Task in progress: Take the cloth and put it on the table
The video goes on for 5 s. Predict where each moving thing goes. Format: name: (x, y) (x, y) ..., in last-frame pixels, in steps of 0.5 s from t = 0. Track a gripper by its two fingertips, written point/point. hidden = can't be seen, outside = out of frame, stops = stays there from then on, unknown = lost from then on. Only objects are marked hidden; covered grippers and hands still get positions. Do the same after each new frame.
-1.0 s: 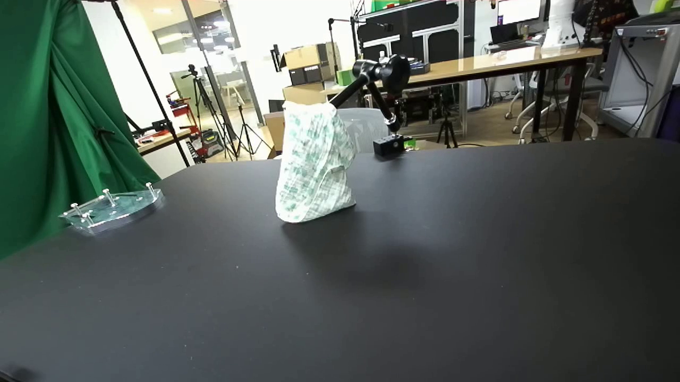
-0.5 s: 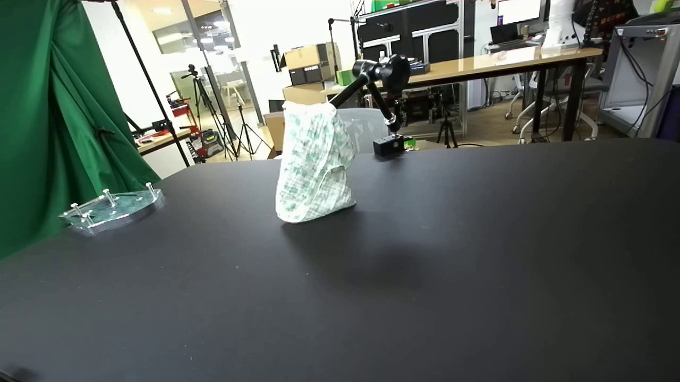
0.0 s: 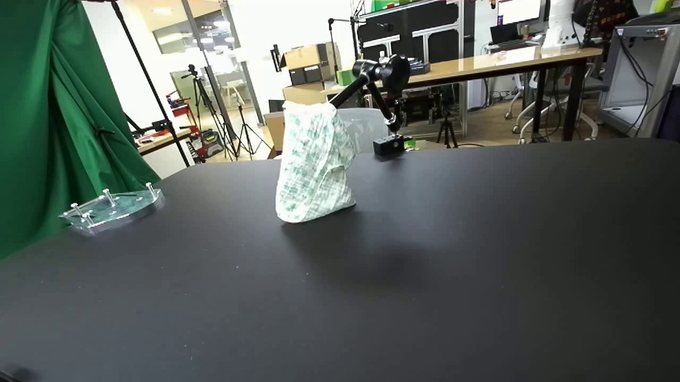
white cloth with green pattern: (313, 164) (313, 164) (313, 164) (313, 164) (313, 164) (313, 164) (313, 164) (313, 164) (309, 159) (299, 139) (280, 161)
gripper: outside outside outside/(319, 1) (396, 18)/(328, 43) (350, 65)/(303, 72) (335, 91)/(296, 93) (323, 110)/(292, 110) (308, 115)/(298, 115) (301, 109)/(300, 109) (293, 77)/(292, 77) (261, 102)/(260, 102)

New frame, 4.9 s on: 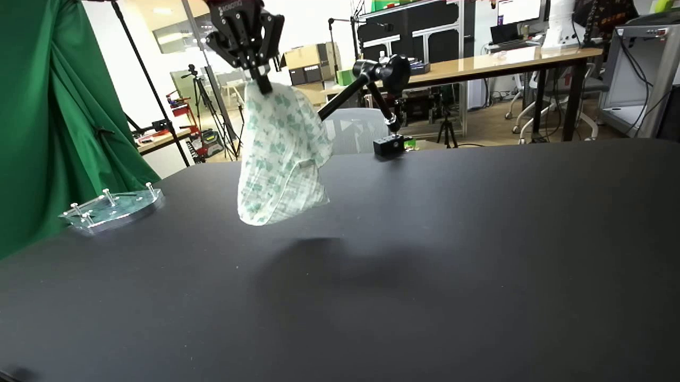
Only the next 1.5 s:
white cloth with green pattern: (282, 156) (267, 197) (271, 210) (273, 214)
gripper: (267, 94)/(266, 94) (250, 149)/(249, 149) (274, 177)/(261, 182) (281, 170)/(245, 182)

